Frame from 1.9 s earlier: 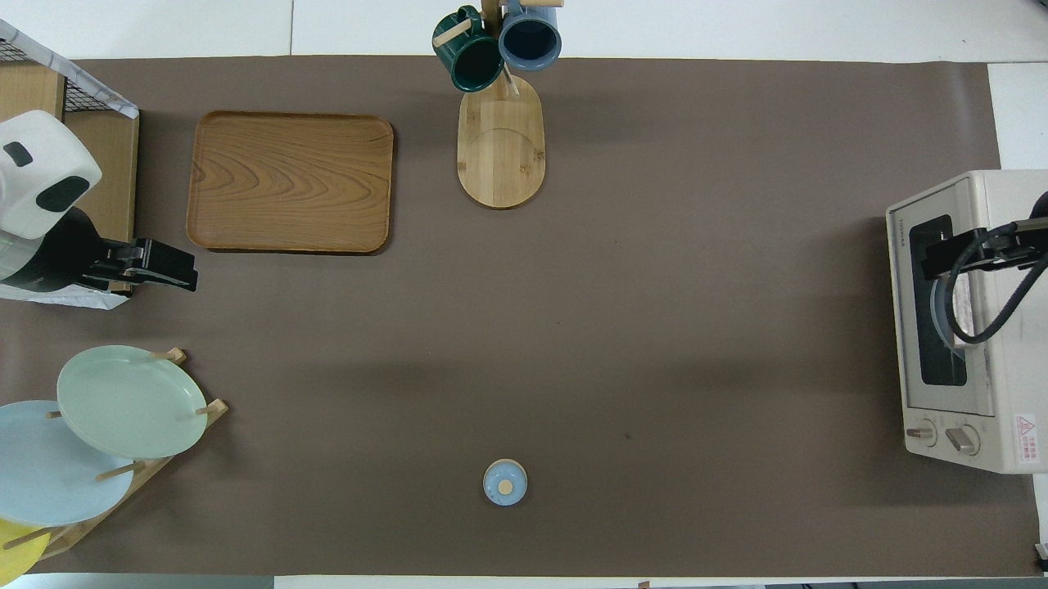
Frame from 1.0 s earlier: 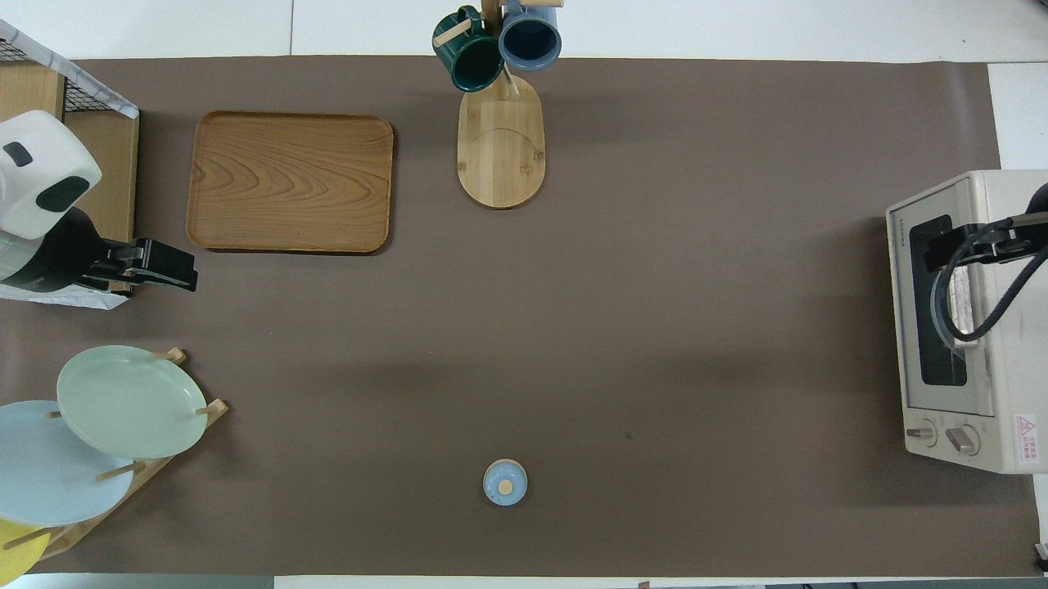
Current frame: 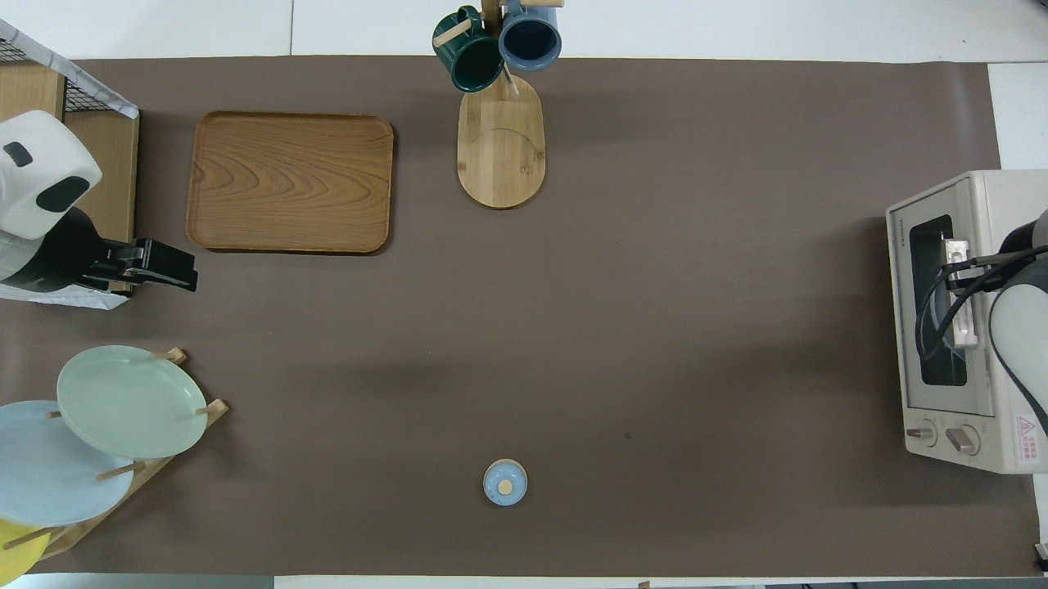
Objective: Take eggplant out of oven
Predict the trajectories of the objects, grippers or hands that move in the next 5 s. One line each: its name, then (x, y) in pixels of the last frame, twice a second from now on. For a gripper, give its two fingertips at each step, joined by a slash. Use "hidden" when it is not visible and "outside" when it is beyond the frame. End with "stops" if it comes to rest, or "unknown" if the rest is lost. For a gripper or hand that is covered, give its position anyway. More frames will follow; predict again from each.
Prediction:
toaster oven door: (940, 298) (940, 298) (940, 298) (914, 299) (876, 302) (862, 305) (853, 307) stops
robot's right gripper: (960, 286)/(959, 286) (968, 294)/(967, 295) (969, 297)/(968, 297) (928, 295)/(928, 295) (833, 286)/(832, 286) (786, 291)/(786, 292) (773, 287)/(773, 287) (774, 278)/(752, 280) (873, 286)/(839, 290) (876, 305)/(845, 307) (870, 309)/(868, 309)

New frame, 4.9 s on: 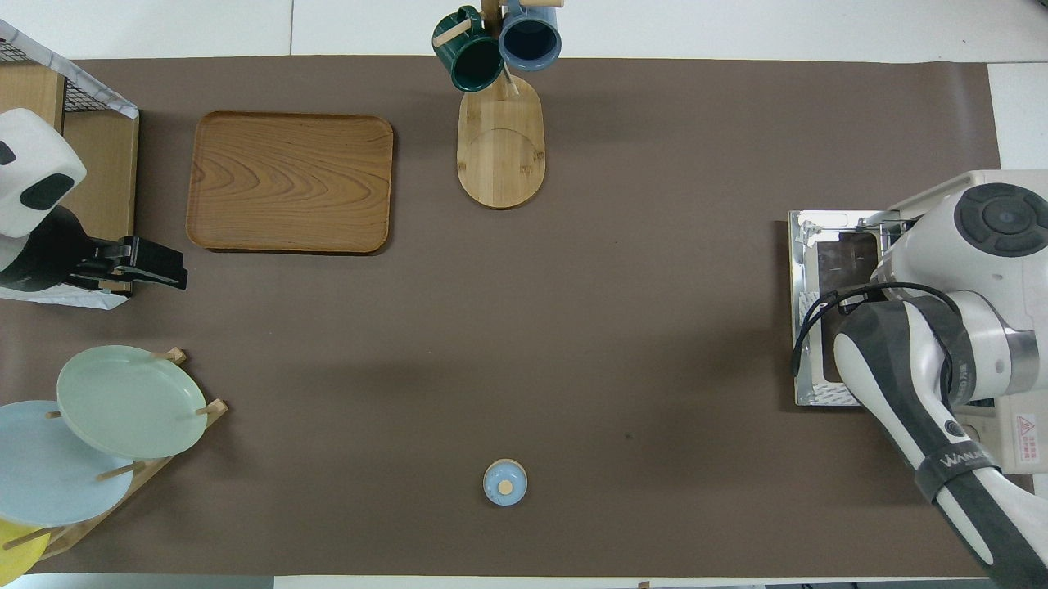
light blue plate: hidden hidden hidden (593, 307) (537, 324) (525, 328) stops
purple eggplant: hidden hidden hidden (621, 308) (564, 326) hidden (514, 329) stops
robot's left gripper: (177, 277)/(93, 278) (175, 276)/(91, 278) (172, 275)/(88, 277) (170, 271)/(86, 273) (161, 266)/(77, 269) (161, 264)/(77, 268) (219, 261)/(136, 261) (437, 284)/(365, 285) (544, 321)/(482, 320) (559, 335)/(502, 333) (557, 336)/(504, 334)
robot's right gripper: (869, 309)/(868, 309) (827, 291)/(826, 292) (682, 300)/(681, 300) (520, 316)/(518, 316) (474, 325)/(473, 325) (487, 305)/(458, 300) (615, 269)/(611, 269) (722, 297)/(721, 297) (777, 303)/(776, 303) (782, 308)/(782, 308) (788, 308)/(787, 308)

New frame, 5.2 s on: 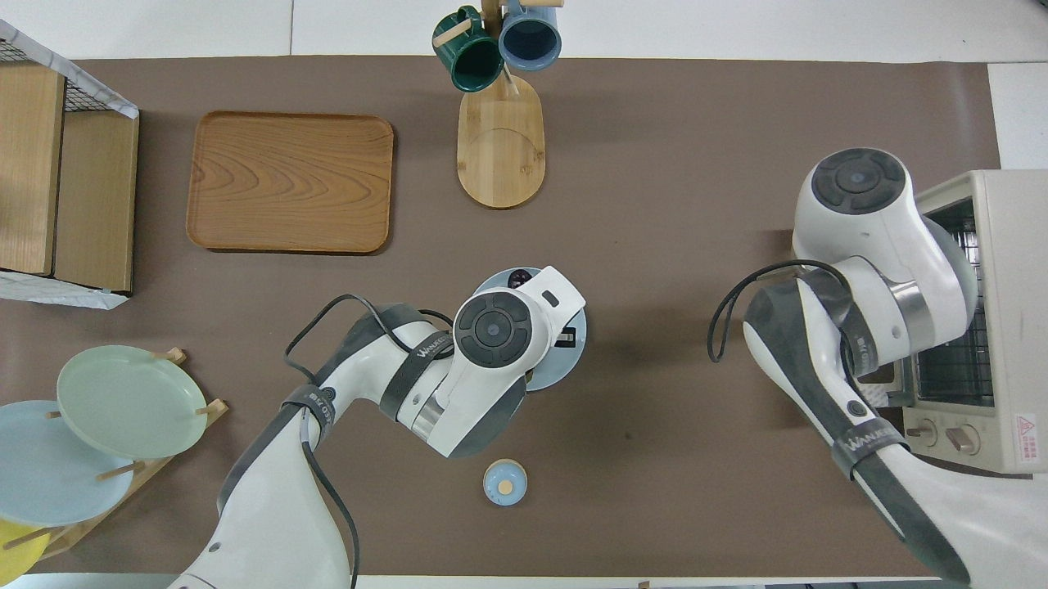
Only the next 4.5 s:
toaster oven door: (870, 304) (918, 298) (940, 298) stops
purple eggplant: (521, 327) (492, 306) (346, 221) (292, 178) (284, 171) stops
robot's left gripper: (545, 335)/(516, 334) (511, 304)/(490, 304) (353, 218)/(331, 220) (293, 171)/(273, 173) (299, 173)/(276, 175) (300, 166)/(244, 171) (216, 159)/(147, 167) (148, 228)/(62, 235) (166, 259)/(83, 266) (164, 260)/(80, 267)
robot's right gripper: (816, 302)/(815, 302) (924, 295)/(923, 296) (952, 308)/(946, 309) (945, 284)/(920, 287) (1008, 283)/(924, 290) (1011, 287)/(927, 294) (1023, 293)/(939, 297) (1024, 306)/(937, 307) (1031, 305)/(944, 306) (1034, 294)/(946, 295)

